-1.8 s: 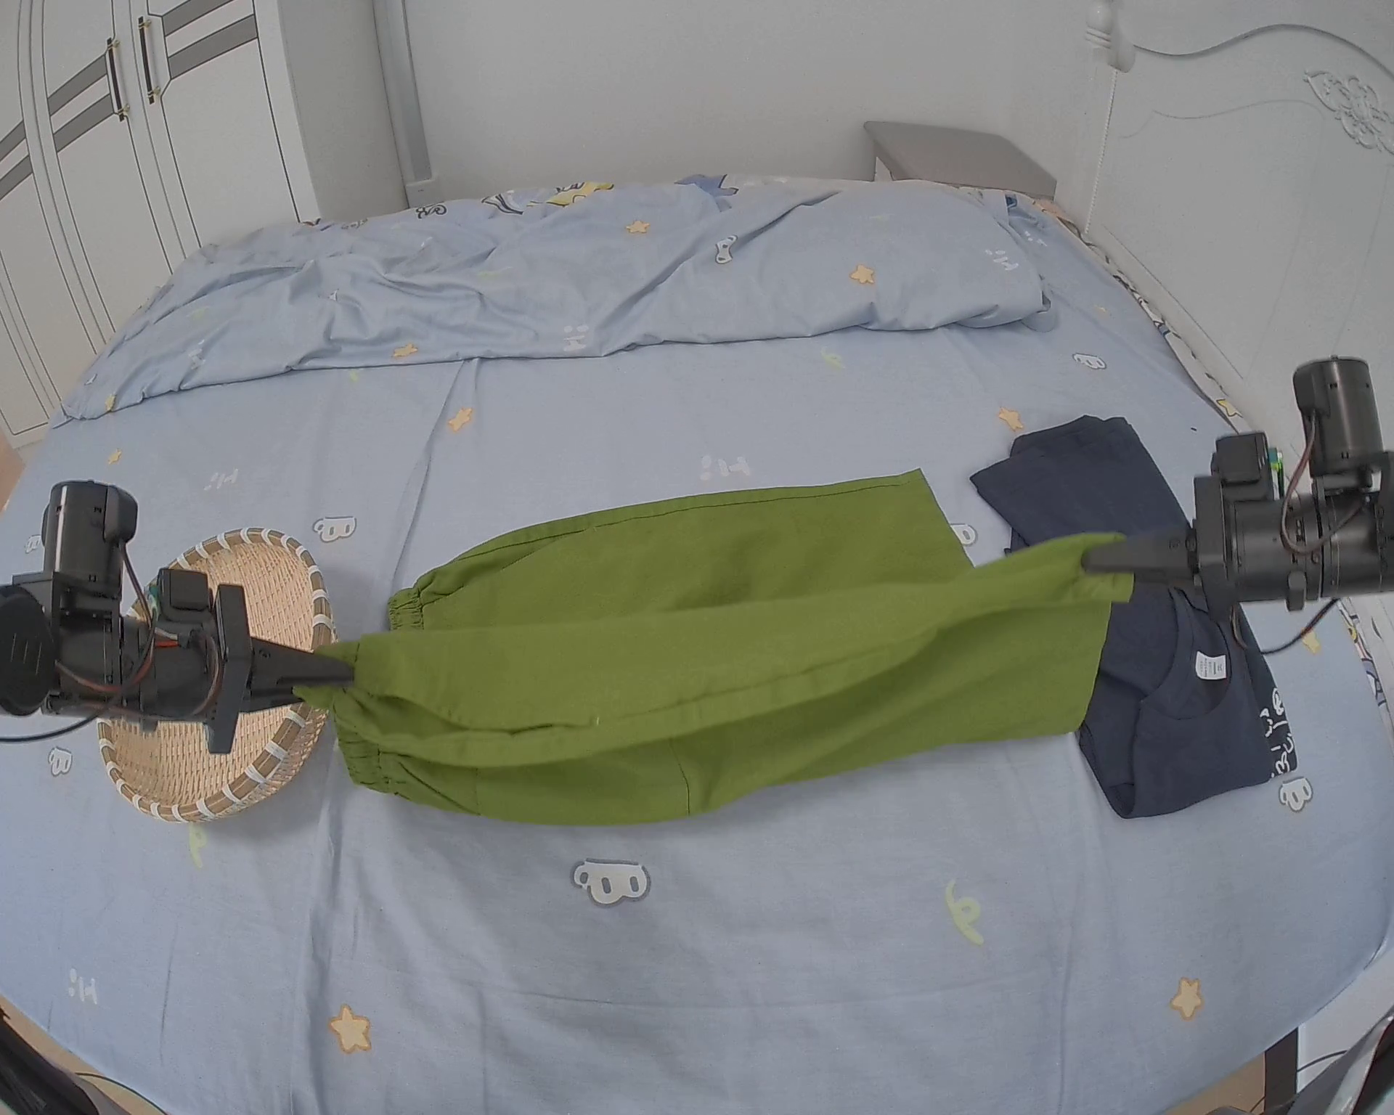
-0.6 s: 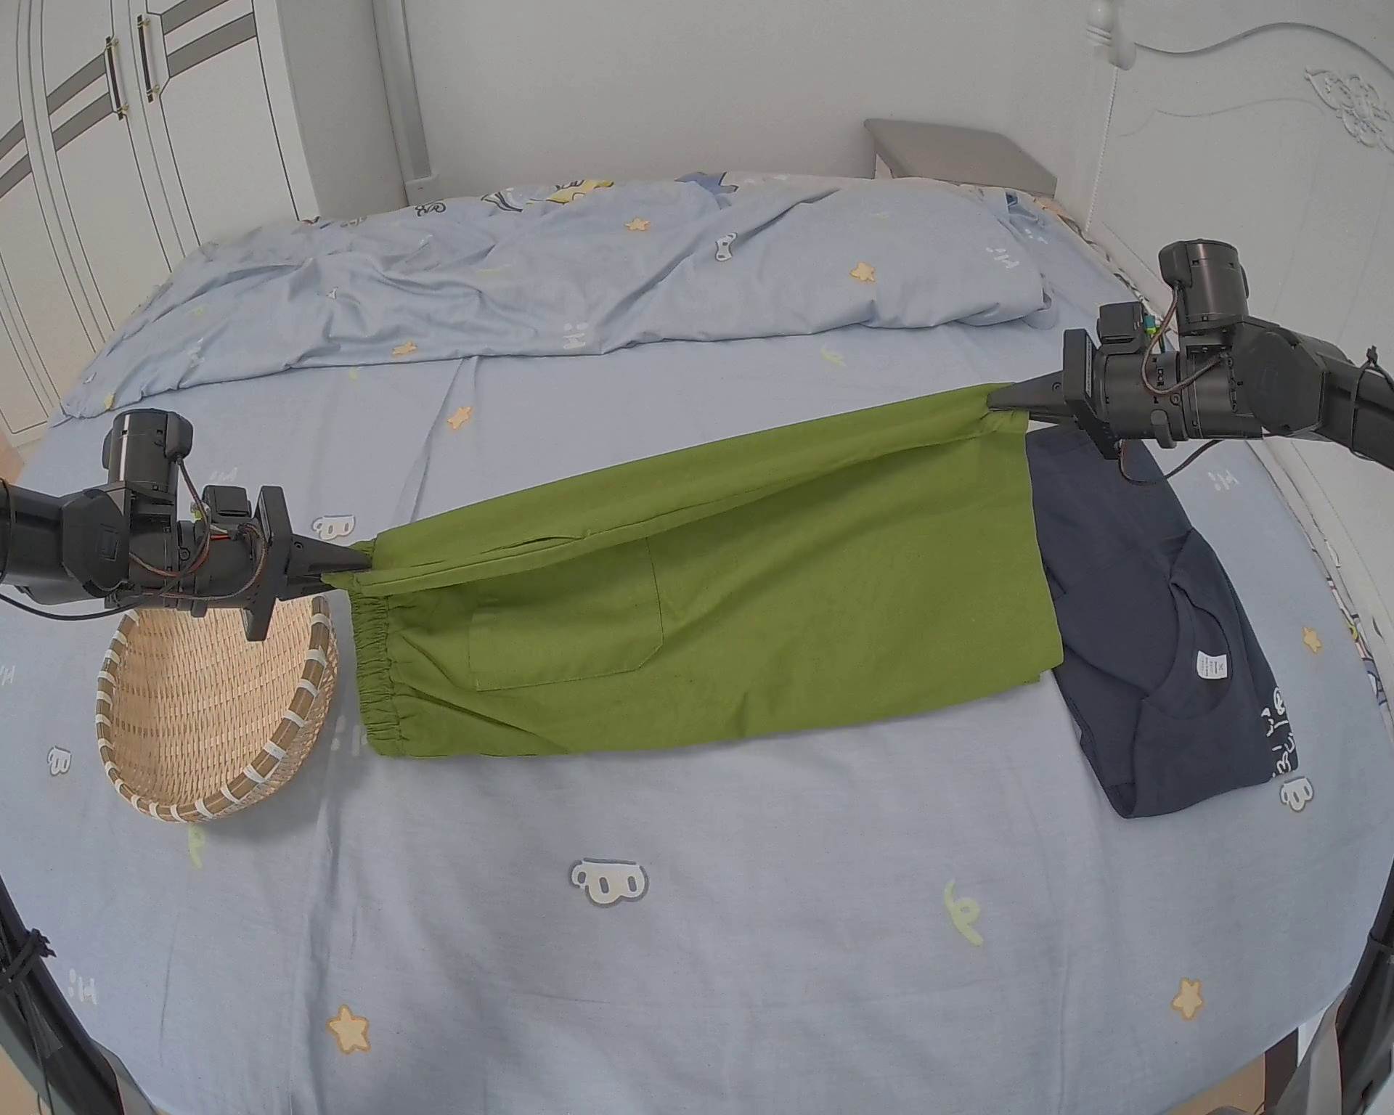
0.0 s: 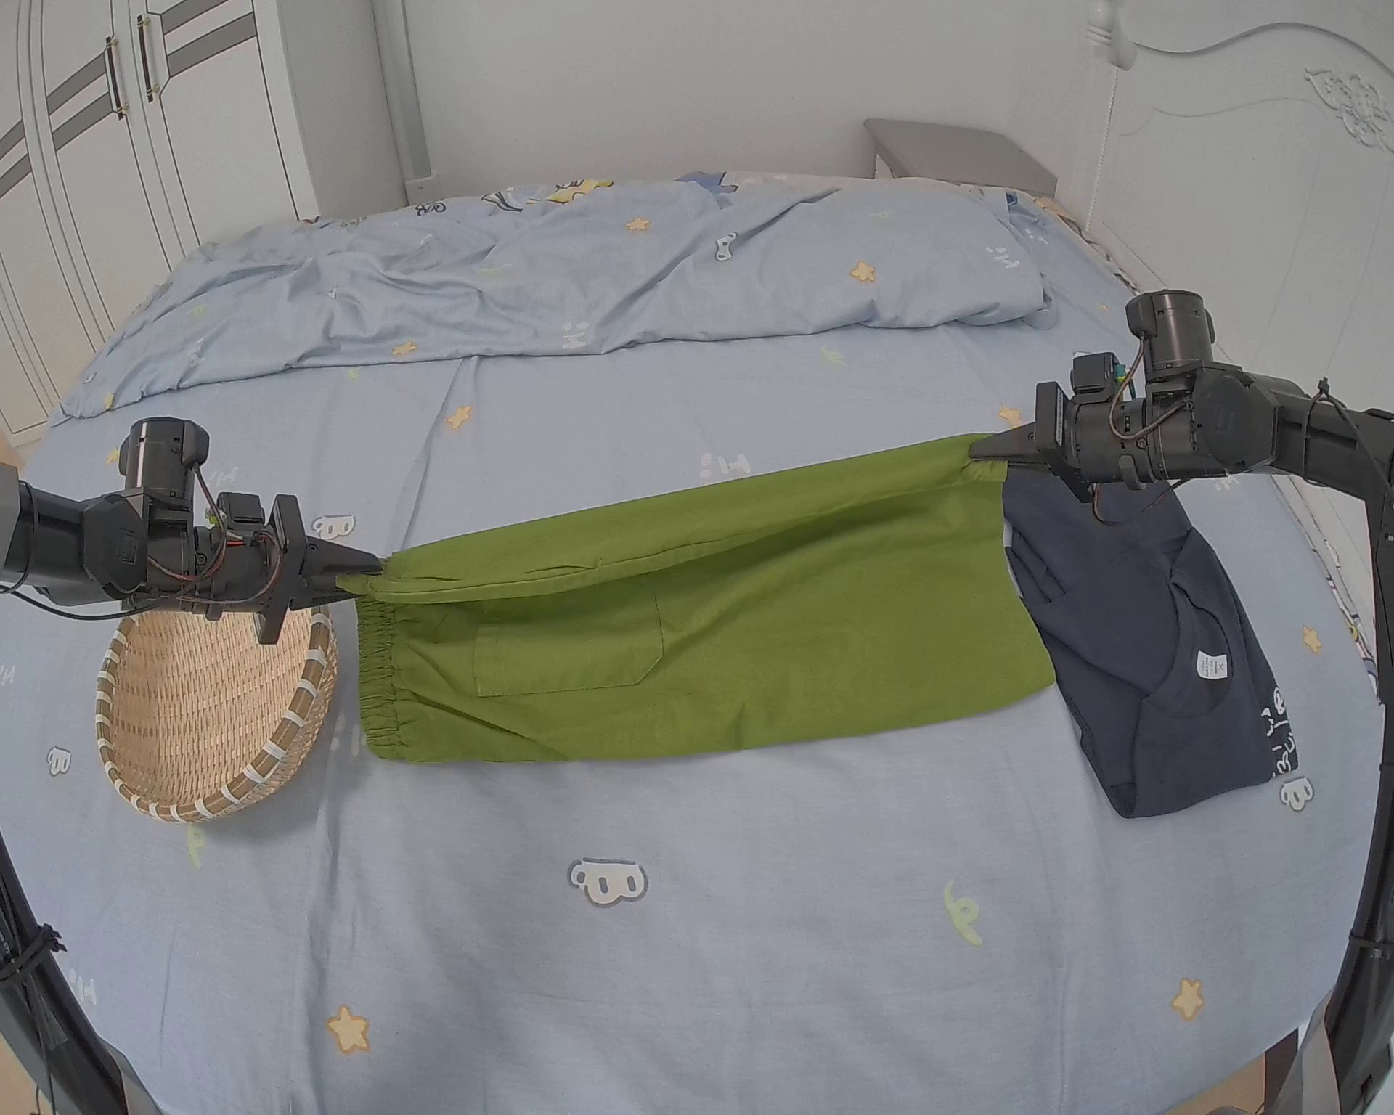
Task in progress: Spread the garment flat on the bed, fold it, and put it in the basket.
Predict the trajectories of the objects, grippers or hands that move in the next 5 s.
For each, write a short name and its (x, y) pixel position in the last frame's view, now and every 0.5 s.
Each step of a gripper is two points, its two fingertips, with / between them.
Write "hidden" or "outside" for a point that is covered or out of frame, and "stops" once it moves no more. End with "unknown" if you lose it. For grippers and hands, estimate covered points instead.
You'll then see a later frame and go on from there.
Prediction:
green shorts: (708, 612) (701, 623) (701, 623) (701, 618) (701, 616) (701, 616) (701, 616) (701, 616) (701, 616) (686, 616) (666, 616)
woven wicker basket: (216, 675) (205, 684) (203, 677) (203, 677) (203, 677) (203, 677) (199, 677) (189, 675) (178, 673) stops
robot's left gripper: (363, 578)/(370, 560) (366, 609)/(403, 528) (427, 594)/(469, 514) (440, 533)/(481, 451) (431, 565)/(473, 479) (402, 646)/(444, 573) (366, 686)/(410, 630) (380, 688)/(429, 642) (401, 687)/(445, 634) (431, 666)/(435, 658) (382, 635)/(386, 623)
robot's right gripper: (972, 457)/(976, 460) (922, 480)/(975, 524) (918, 485)/(971, 529) (914, 484)/(968, 529) (934, 469)/(988, 518) (963, 555)/(1015, 592) (955, 583)/(1006, 613) (950, 588)/(1001, 617) (948, 588)/(1000, 617) (950, 586)/(1002, 617) (946, 612)/(999, 644)

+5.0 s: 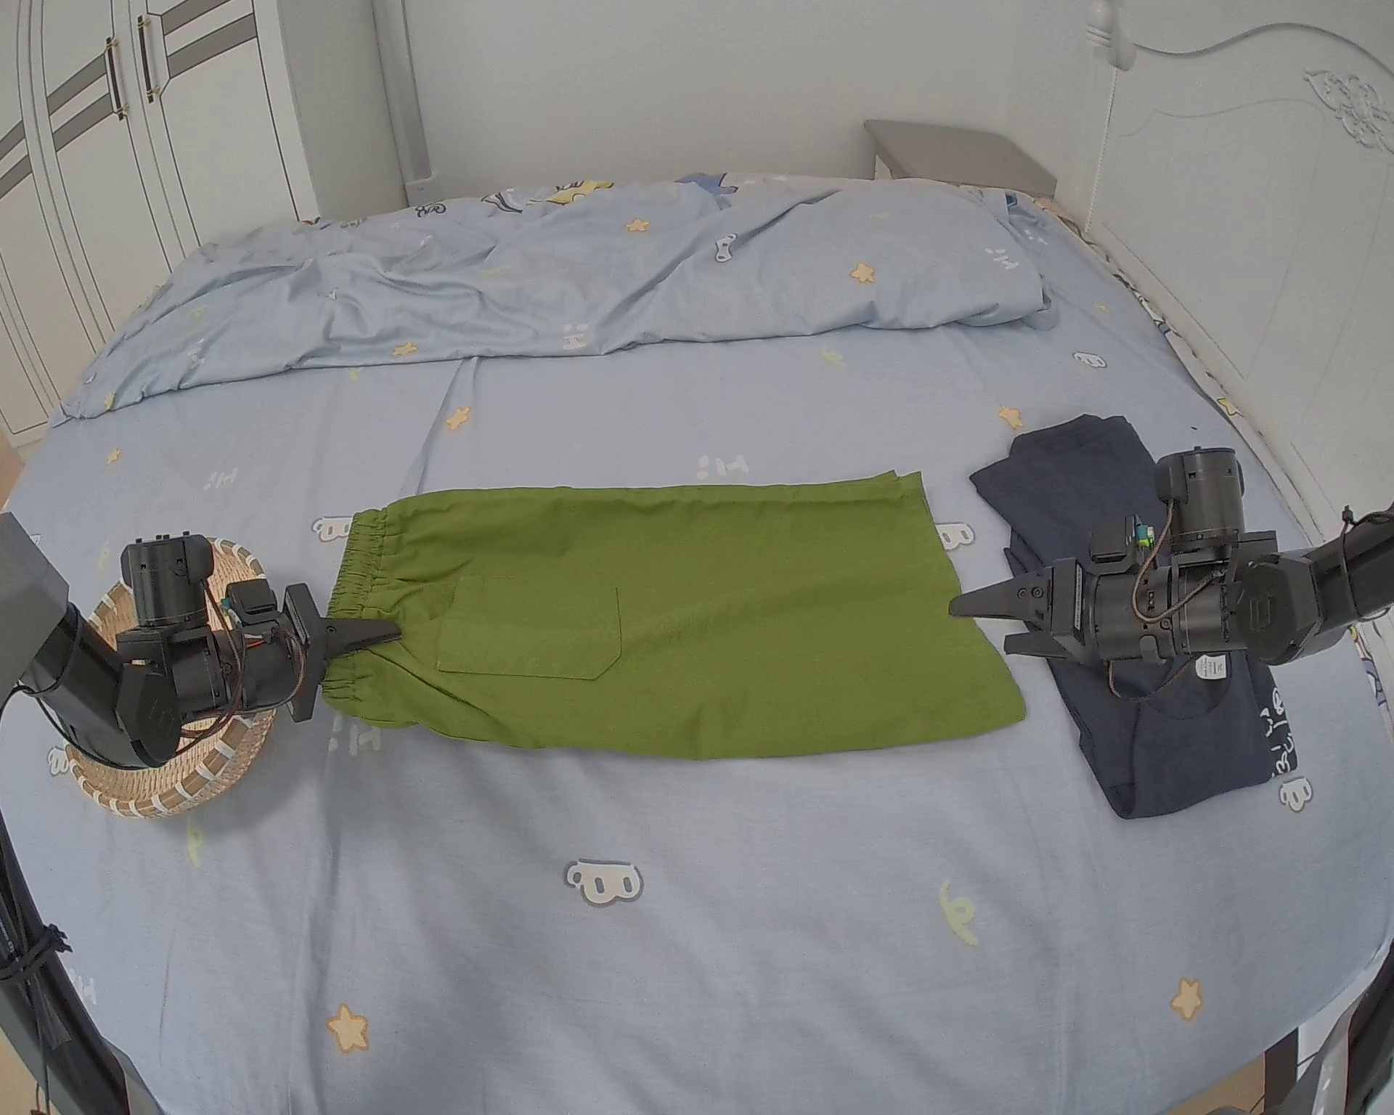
green shorts: (666, 616) (666, 616) (672, 637) (680, 662) (687, 687) (697, 815) (682, 879) (650, 885) (618, 891) (624, 882) (676, 876)
robot's left gripper: (382, 635)/(386, 623) (383, 629)/(387, 617) (384, 630)/(388, 618) (383, 628)/(386, 616) (379, 691)/(385, 680) (362, 834)/(369, 827) (344, 943)/(352, 939) (296, 924)/(304, 921) (220, 846)/(231, 847) (322, 793)/(338, 799) (529, 810)/(550, 823)
robot's right gripper: (946, 612)/(999, 644) (935, 654)/(993, 683) (920, 681)/(954, 700) (940, 686)/(944, 690) (986, 713)/(990, 717) (1034, 889)/(1039, 891) (1038, 967)/(1061, 967) (1046, 866)/(1088, 869) (1082, 748)/(1118, 753) (1089, 739)/(1124, 745) (1089, 739)/(1126, 745)

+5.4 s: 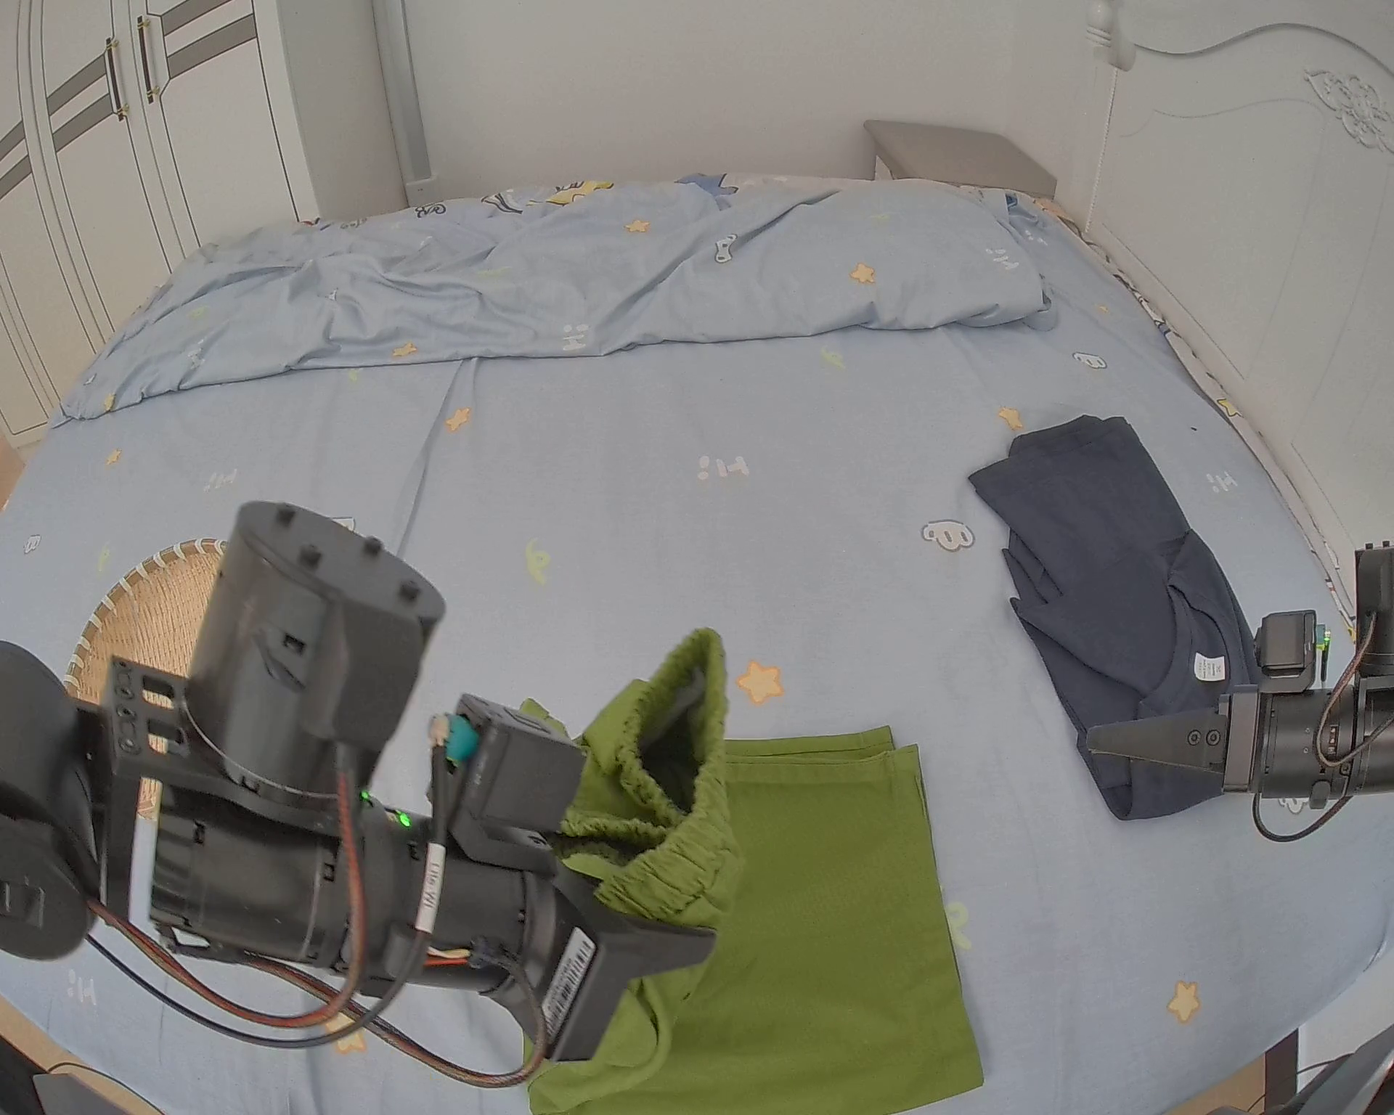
green shorts: (730, 897) (742, 912) (745, 922) (745, 923) (745, 923) (756, 923) (767, 923) (769, 923) (753, 915) (659, 861) (557, 820)
robot's left gripper: (685, 913)/(707, 931) (778, 918)/(800, 933) (873, 848)/(1025, 921) (688, 784)/(820, 798) (516, 802)/(588, 778) (561, 856)/(635, 839) (597, 911)/(675, 904) (649, 918)/(726, 904) (672, 915)/(683, 913) (577, 816)/(588, 811) (502, 752)/(514, 747)
robot's right gripper: (1084, 742)/(1124, 749) (1079, 751)/(1120, 756) (1073, 758)/(1115, 761) (1008, 813)/(1057, 796) (794, 952)/(869, 901) (796, 1003)/(874, 962) (829, 976)/(904, 951) (830, 973)/(903, 949) (844, 905)/(917, 885) (945, 729)/(1007, 741) (980, 693)/(1036, 712)

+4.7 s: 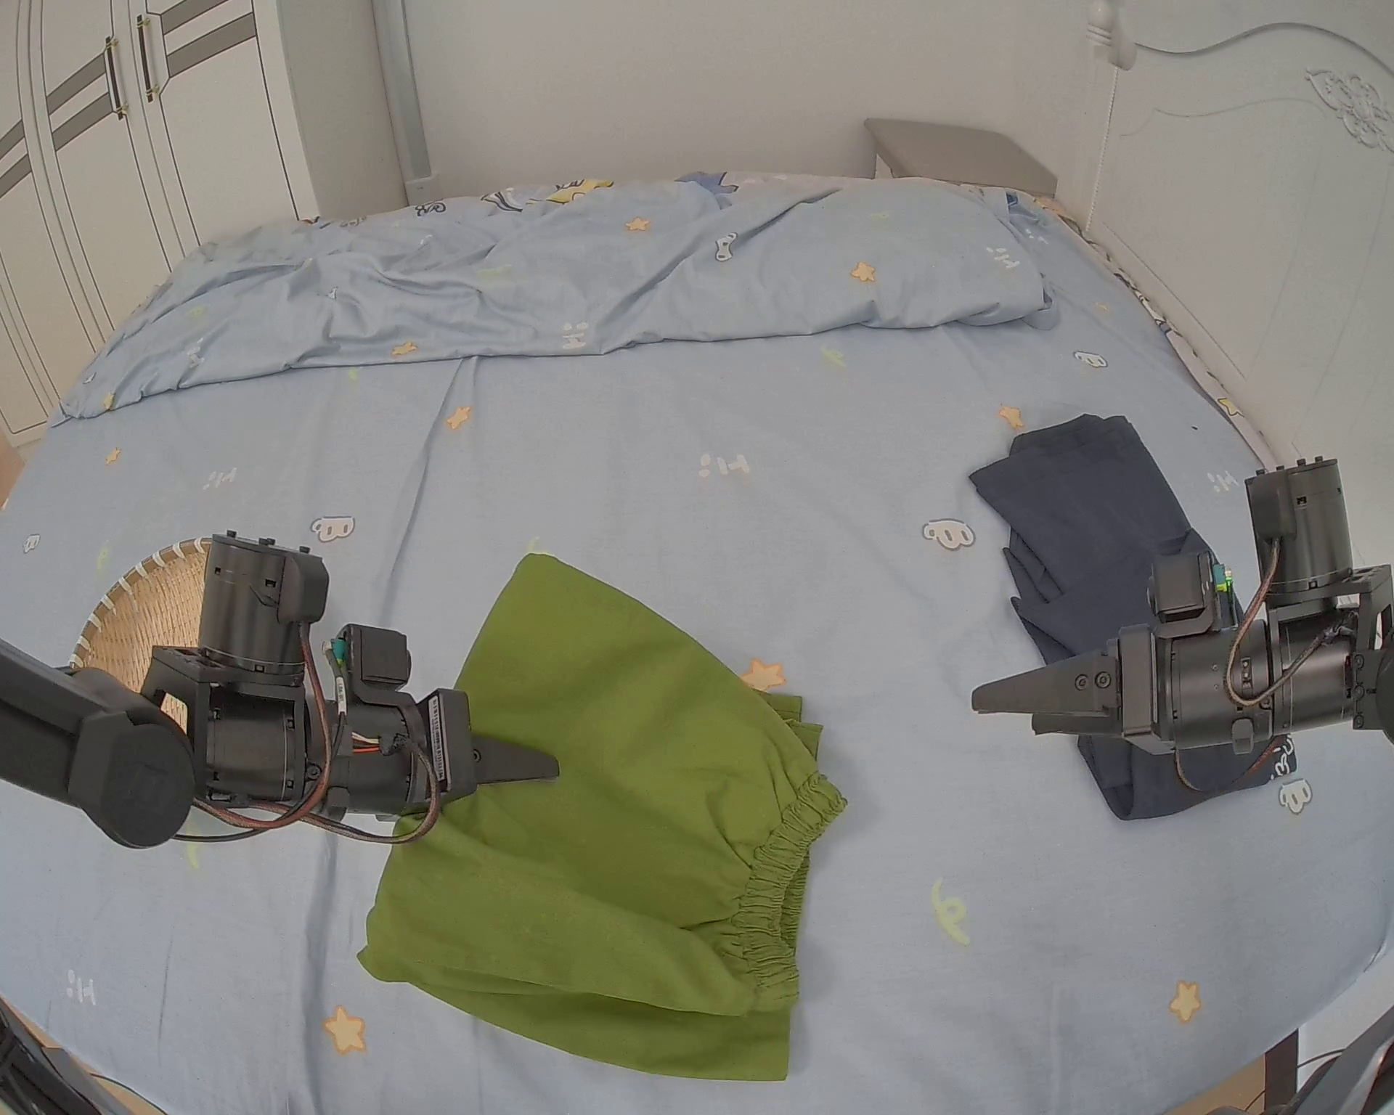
green shorts: (601, 828) (527, 815) (488, 780) (501, 797) (479, 699) (457, 601) (389, 646) (354, 681) (345, 692) stops
woven wicker basket: (174, 677) (174, 677) (189, 682) (257, 693) (285, 702) (314, 712) (312, 711) (310, 713) (307, 713) stops
robot's left gripper: (536, 760)/(546, 756) (479, 740)/(490, 734) (457, 703)/(469, 697) (477, 727)/(490, 721) (528, 713)/(541, 710) (430, 517)/(441, 511) (277, 540)/(286, 532) (247, 669)/(255, 663) (250, 705)/(259, 699) (238, 712)/(253, 704) (188, 678)/(262, 635)
robot's right gripper: (971, 703)/(1028, 721) (980, 692)/(1036, 711) (982, 689)/(1037, 709) (980, 692)/(1036, 712) (986, 687)/(1041, 707) (990, 682)/(1044, 703) (987, 686)/(1042, 706) (981, 696)/(1036, 714) (976, 706)/(1032, 721) stops

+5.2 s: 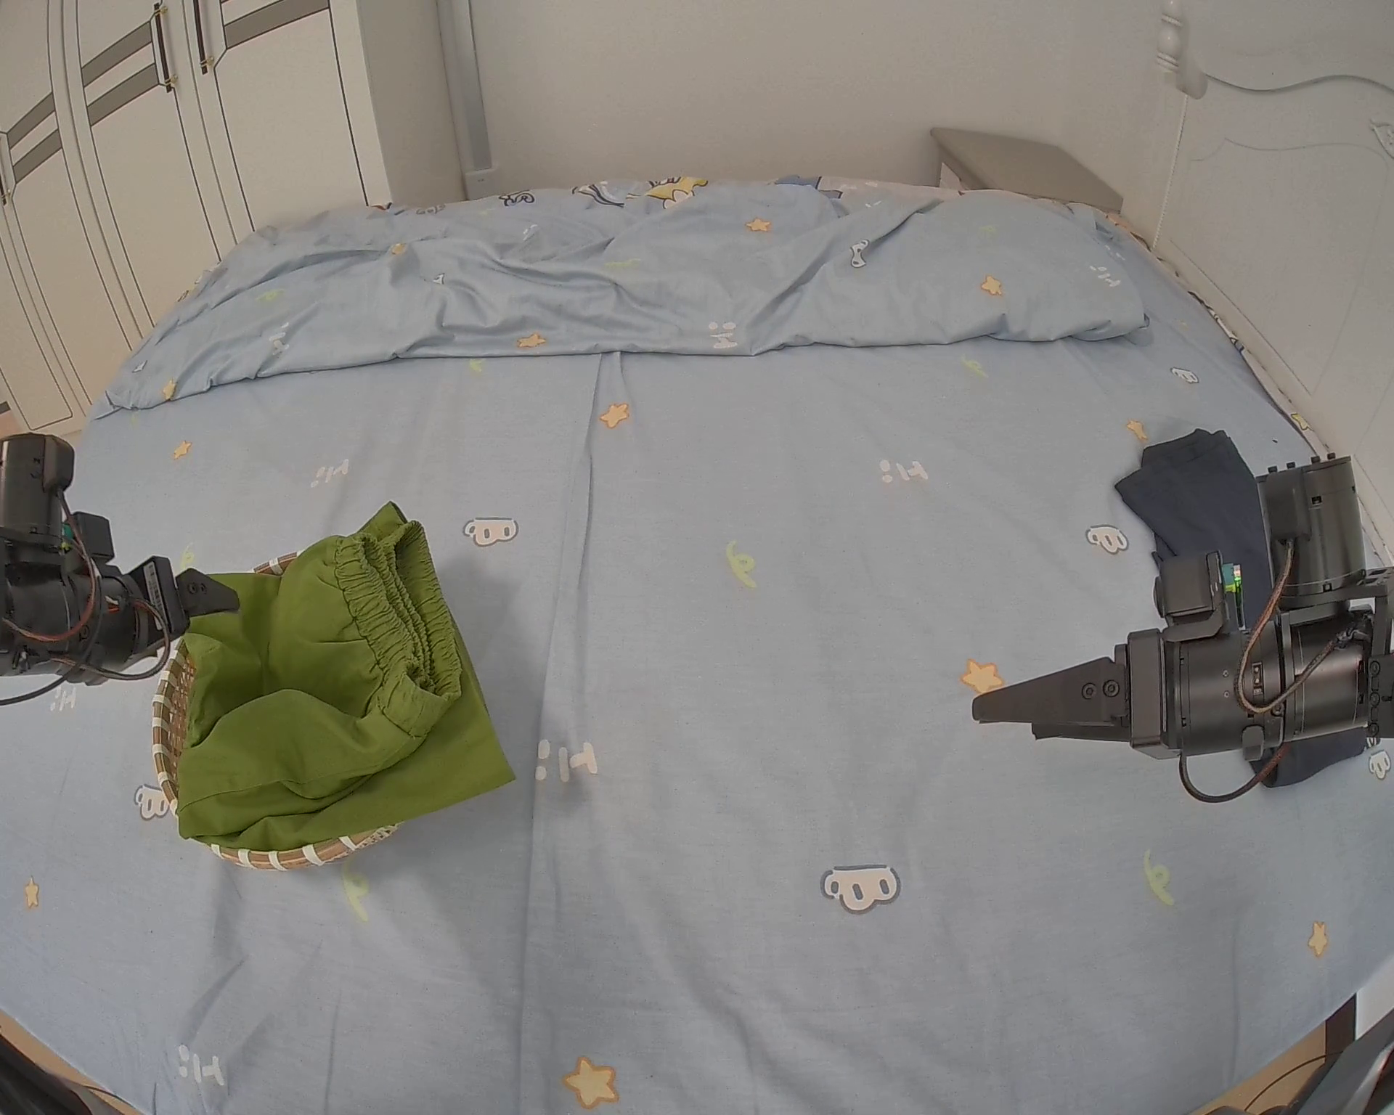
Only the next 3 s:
robot's left gripper: (152, 638)/(229, 595) (97, 583)/(179, 531) outside/(10, 757) outside/(40, 898) (64, 933)/(165, 993) stops
robot's right gripper: (971, 712)/(1028, 725) (1079, 782)/(1116, 751) (1260, 967)/(1281, 872) (1283, 1028)/(1322, 938) (1304, 939)/(1355, 901) (1330, 914)/outside (1317, 929)/(1388, 879)

